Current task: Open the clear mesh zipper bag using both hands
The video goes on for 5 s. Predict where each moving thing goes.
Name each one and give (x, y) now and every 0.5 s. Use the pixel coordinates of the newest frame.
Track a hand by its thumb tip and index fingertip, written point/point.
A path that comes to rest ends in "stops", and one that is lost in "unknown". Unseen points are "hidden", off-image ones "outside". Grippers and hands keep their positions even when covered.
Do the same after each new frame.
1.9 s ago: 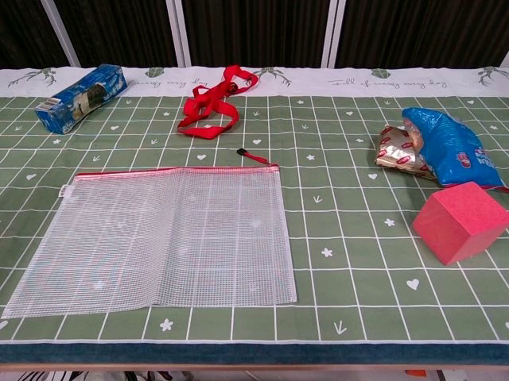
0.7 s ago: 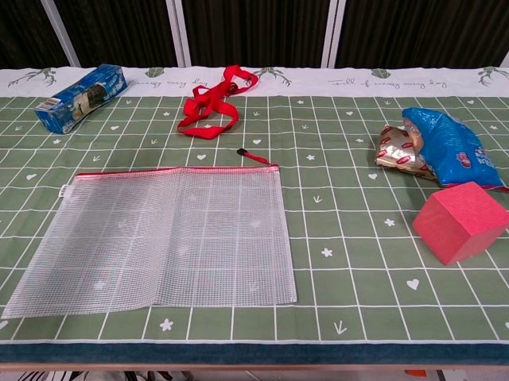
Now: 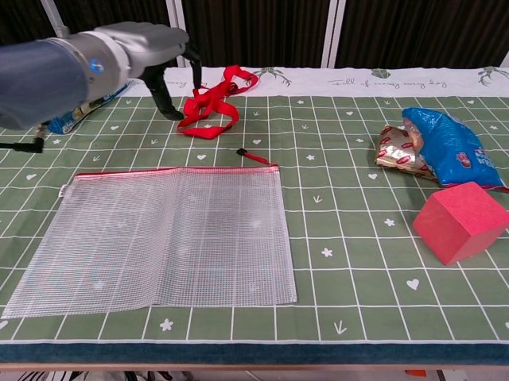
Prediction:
clear mesh zipper bag: (165, 237) (165, 237) (165, 237) (165, 237) (165, 237) (172, 230) (223, 199) (257, 176) (275, 167) stops
left robot hand: (181, 117)/(197, 87) (227, 145)/(237, 124) (243, 160)/(251, 144) (250, 165)/(258, 154) (253, 160)/(261, 151) (273, 128)/(283, 119) (299, 62)/(310, 53) (317, 21)/(328, 12) (331, 8)/(341, 0) (331, 6)/(341, 0) (330, 2)/(341, 0)
right robot hand: outside outside outside outside outside outside outside outside (377, 75)/(381, 58) (344, 58)/(351, 46) (336, 51)/(344, 40)

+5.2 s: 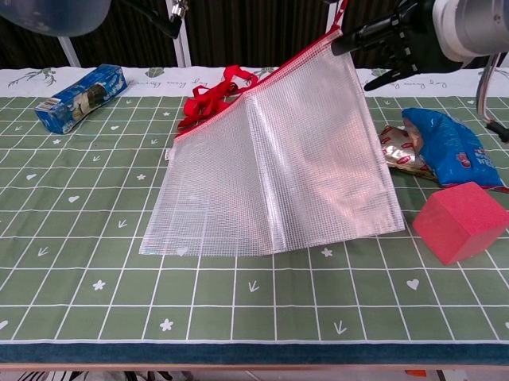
clear mesh zipper bag: (275, 164) (275, 163) (275, 163) (282, 147) (294, 138) (309, 126) (297, 94) (293, 70) (296, 54) (304, 56) (322, 95)
left robot hand: (330, 1)/(340, 0) (331, 2)/(341, 0) (327, 1)/(337, 0) (303, 11)/(313, 3) (281, 17)/(292, 7) (255, 22)/(267, 11) (198, 10)/(210, 4) outside outside outside (101, 8)/(117, 0)
right robot hand: (334, 48)/(341, 38) (337, 44)/(341, 36) (336, 44)/(340, 36) (337, 21)/(342, 14) (341, 6)/(346, 2) (351, 0)/(356, 0) (375, 0)/(379, 0) (399, 0)/(404, 0) (419, 0)/(424, 0) (428, 0)/(433, 0) (438, 0)/(443, 0)

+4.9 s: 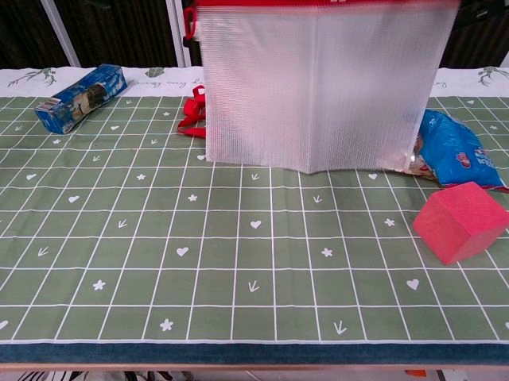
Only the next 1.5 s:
clear mesh zipper bag: (321, 83) (327, 145) stops
left robot hand: (103, 6)/(119, 0) (94, 13)/(107, 0) outside outside
right robot hand: (436, 0)/(441, 0) (445, 0)/(449, 0) (492, 75)/(507, 57) outside

